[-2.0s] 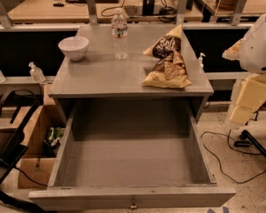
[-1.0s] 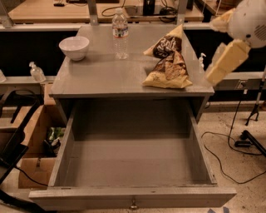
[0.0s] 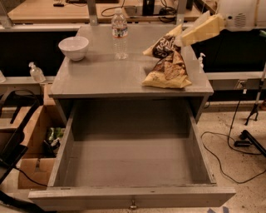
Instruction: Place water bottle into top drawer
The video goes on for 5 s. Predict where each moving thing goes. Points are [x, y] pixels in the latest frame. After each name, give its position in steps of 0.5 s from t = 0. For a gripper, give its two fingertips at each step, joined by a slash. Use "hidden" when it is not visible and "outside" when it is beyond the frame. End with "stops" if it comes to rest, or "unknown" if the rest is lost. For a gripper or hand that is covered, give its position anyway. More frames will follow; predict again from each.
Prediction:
robot gripper: [176, 42]/[194, 0] [168, 35]/[187, 0] [157, 29]/[176, 2] [141, 25]/[159, 0] [126, 26]/[142, 2] [120, 29]/[137, 4] [114, 32]/[133, 7] [111, 32]/[127, 11] [110, 31]/[123, 15] [109, 29]/[119, 19] [109, 28]/[117, 20]

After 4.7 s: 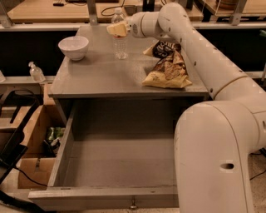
clear plastic water bottle: [120, 35] [119, 33] [119, 31] [119, 32] [122, 35] [124, 44] [129, 60] [132, 70] [129, 74] [127, 77] [128, 77]
robot gripper: [108, 29]/[117, 21] [109, 27]/[117, 19] [109, 25]/[118, 18] [110, 25]/[119, 17] [111, 30]/[121, 18] [111, 39]/[123, 25] [116, 56]/[127, 41] [120, 67]/[130, 53] [118, 72]/[127, 58] [116, 75]/[125, 62] [116, 75]/[126, 62]

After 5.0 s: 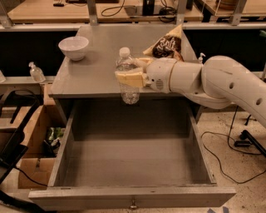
clear plastic water bottle: [128, 77] [128, 77] [128, 77] [128, 77] [128, 77] [129, 74] [128, 74] [129, 72] [133, 63] [133, 63] [127, 81]
robot gripper: [116, 75]/[126, 62] [116, 75]/[126, 62] [116, 75]/[126, 62] [116, 75]/[126, 62] [116, 75]/[126, 62] [118, 73]/[127, 60] [118, 73]/[126, 61] [117, 71]/[127, 57] [120, 62]/[131, 48] [120, 62]/[132, 48] [115, 79]/[126, 66]

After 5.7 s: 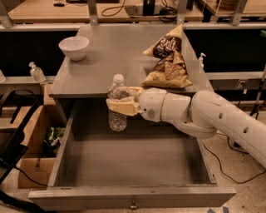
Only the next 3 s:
clear plastic water bottle: [118, 104] [123, 116] [123, 126] [120, 135] [118, 144] [118, 142] [118, 140]
robot gripper: [108, 102]/[118, 89] [113, 116]/[122, 102] [114, 127]/[121, 113] [111, 136]/[119, 122] [109, 144]/[117, 131] [109, 143]/[117, 130] [107, 143]/[119, 127]

